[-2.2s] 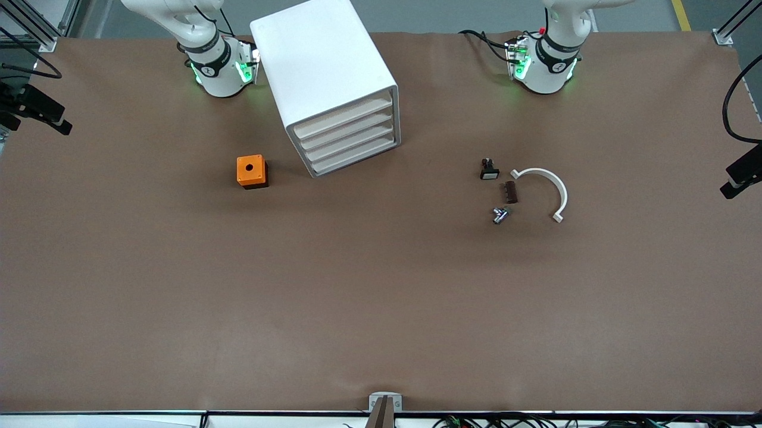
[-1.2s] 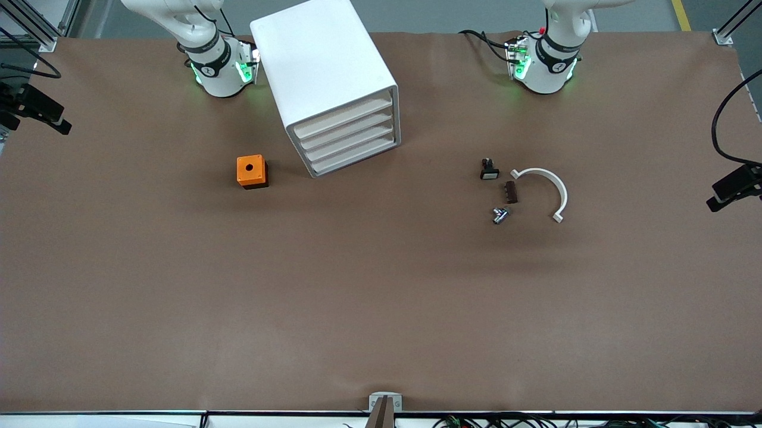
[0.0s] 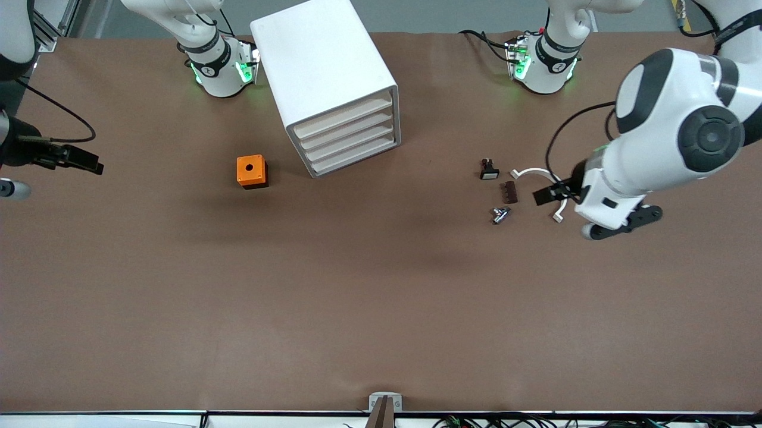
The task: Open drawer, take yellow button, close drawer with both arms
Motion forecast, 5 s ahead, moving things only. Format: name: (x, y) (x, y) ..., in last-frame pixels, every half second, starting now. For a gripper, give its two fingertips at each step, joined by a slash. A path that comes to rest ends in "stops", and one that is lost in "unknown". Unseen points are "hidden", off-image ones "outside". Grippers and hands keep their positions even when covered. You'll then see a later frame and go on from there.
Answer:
robot's left gripper: (538, 198)/(577, 184) (462, 180)/(489, 150) (433, 185)/(444, 149) (411, 175)/(416, 142) (401, 151)/(404, 122) (385, 128)/(385, 113) (382, 124)/(382, 112) (376, 114)/(376, 101) (373, 105)/(372, 94) (369, 98)/(369, 92) (369, 98)/(369, 95)
robot's right gripper: (57, 165)/(100, 170) (59, 174)/(101, 179) (59, 175)/(101, 182) (79, 173)/(118, 185) (123, 164)/(158, 181) (170, 143)/(205, 164) (213, 114)/(246, 138) (255, 98)/(284, 124) (288, 84)/(316, 110) (312, 80)/(338, 108) (338, 84)/(362, 113)

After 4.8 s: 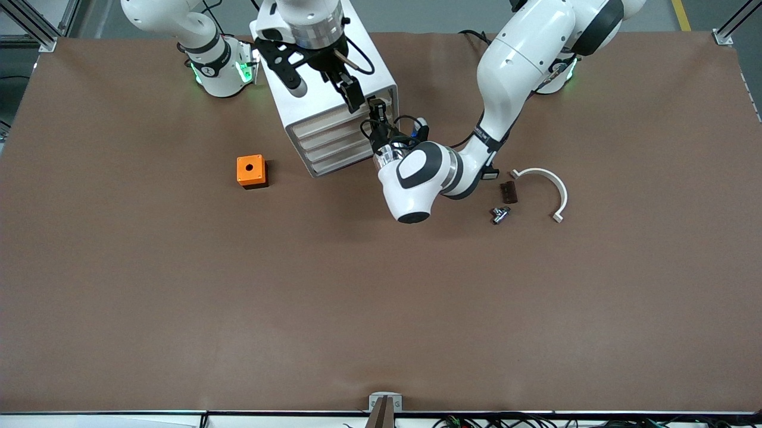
white cabinet drawer: (326, 77) (326, 80) (336, 99) (343, 115) (350, 130) stops
yellow push button: hidden hidden (355, 110) (364, 123) (372, 137) (374, 143) stops
robot's left gripper: (369, 98)/(369, 94) (369, 99)/(369, 96) (376, 115)/(376, 112) (384, 132)/(384, 128) (394, 146)/(394, 142) (398, 154)/(398, 148) (400, 179)/(406, 153) (406, 203)/(421, 171) (414, 223)/(435, 194) (419, 233)/(446, 212) (423, 241)/(453, 223)
robot's right gripper: (329, 81)/(353, 109) (344, 86)/(367, 116) (345, 86)/(368, 116) (345, 87)/(368, 116) (350, 90)/(373, 120) (370, 106)/(391, 133) (372, 118)/(393, 145) (369, 123)/(390, 149) (369, 127)/(390, 152) (370, 130)/(389, 153) (374, 135)/(386, 150)

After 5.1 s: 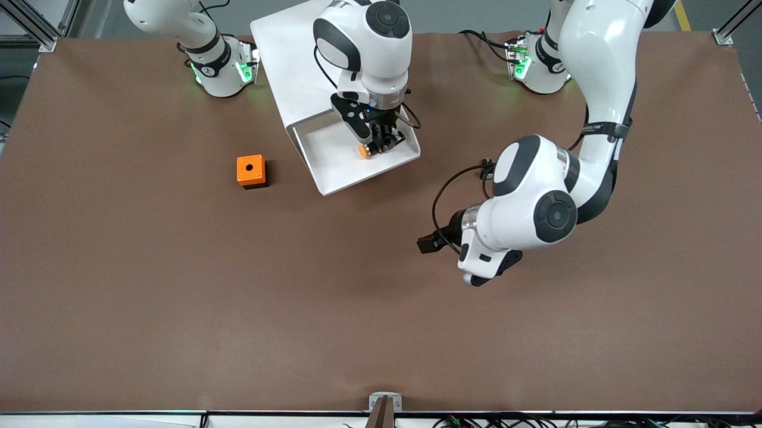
white cabinet drawer: (352, 136) (352, 136) (352, 136) (352, 136) (352, 135) (351, 134) (345, 121) (334, 99) (329, 84) (326, 77) (326, 77)
yellow push button: (374, 145) (375, 145) (368, 145) (323, 162) (252, 187) (177, 209) (139, 231) (124, 244) (120, 257) (125, 266) (134, 268)
robot's left gripper: (422, 242)/(452, 224) (413, 238)/(445, 222) (402, 230)/(435, 215) (390, 219)/(422, 205) (372, 205)/(405, 191) (357, 190)/(390, 176) (345, 174)/(378, 160) (338, 159)/(370, 146) (331, 146)/(362, 133) (327, 137)/(357, 123) (326, 135)/(356, 121)
robot's right gripper: (375, 137)/(385, 149) (376, 138)/(385, 149) (370, 137)/(380, 148) (321, 150)/(335, 160) (250, 173)/(266, 181) (173, 193)/(190, 199) (138, 217)/(154, 220) (123, 231)/(139, 233) (117, 246)/(132, 247) (123, 257)/(137, 258) (131, 257)/(145, 259)

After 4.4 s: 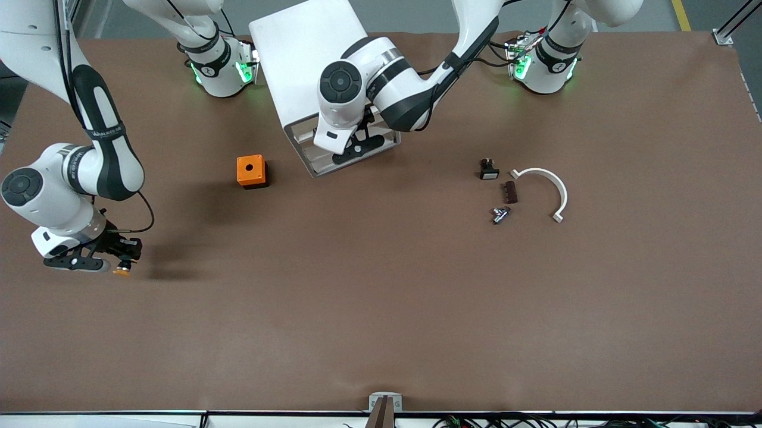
yellow push button: (123, 265) (132, 268) (141, 270) stops
robot's left gripper: (328, 139)/(358, 126) (326, 135)/(356, 121) (326, 135)/(355, 121) (331, 151)/(361, 135) (362, 173)/(396, 155) (440, 156)/(481, 144) (514, 139)/(559, 134) (583, 123)/(629, 124) (627, 129)/(673, 129) (672, 140)/(723, 139) (682, 145)/(733, 143)
robot's right gripper: (120, 255)/(135, 256) (128, 257)/(142, 258) (138, 260)/(152, 262) (132, 262)/(155, 264) (125, 261)/(156, 263) (120, 241)/(154, 245) (96, 214)/(133, 218) (66, 189)/(107, 194) (56, 181)/(98, 186) (39, 176)/(84, 181) (32, 160)/(78, 166)

